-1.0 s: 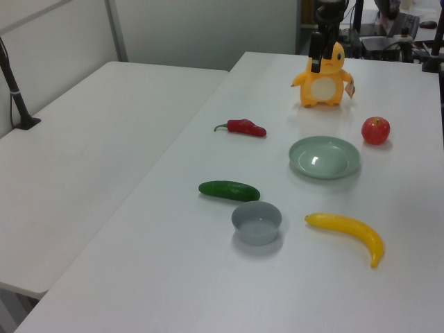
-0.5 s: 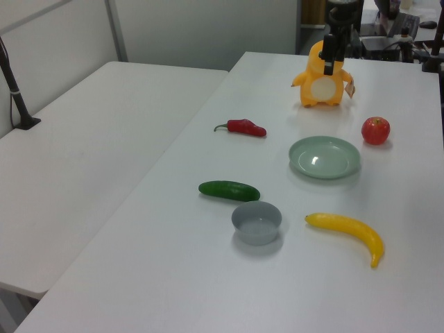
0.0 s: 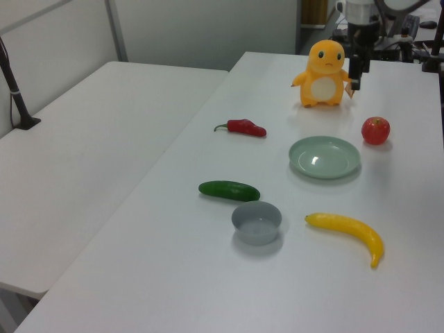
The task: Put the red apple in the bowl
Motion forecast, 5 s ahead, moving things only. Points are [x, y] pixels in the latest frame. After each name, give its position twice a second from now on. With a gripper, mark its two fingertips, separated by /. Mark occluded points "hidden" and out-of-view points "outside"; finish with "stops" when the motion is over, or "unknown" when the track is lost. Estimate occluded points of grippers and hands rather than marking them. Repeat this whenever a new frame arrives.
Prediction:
red apple: [375, 131] [375, 131] [375, 131] [375, 131] [375, 131] [375, 131] [374, 132] [366, 123] [339, 104] [302, 120] [282, 159]
gripper: [365, 73]/[356, 89] [392, 81]/[383, 96] [396, 89]/[386, 103] [390, 103]/[381, 118] [387, 111]/[379, 125] [380, 118]/[372, 133] [378, 124]/[372, 135] [371, 116]/[364, 127] [347, 96]/[337, 106] [310, 109]/[299, 119] [288, 149]/[277, 160]

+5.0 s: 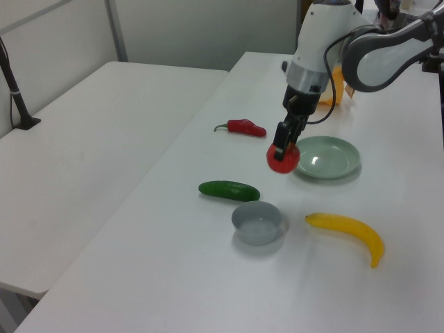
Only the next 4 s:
red apple: [283, 157] [270, 186] [253, 198] [255, 210] [259, 220] stops
gripper: [290, 147]/[279, 157] [275, 174]/[265, 186] [257, 187]/[248, 199] [260, 193]/[249, 210] [257, 186]/[246, 203] [283, 140]/[269, 158] [315, 84]/[300, 101] [333, 62]/[318, 77] [334, 65]/[320, 78]

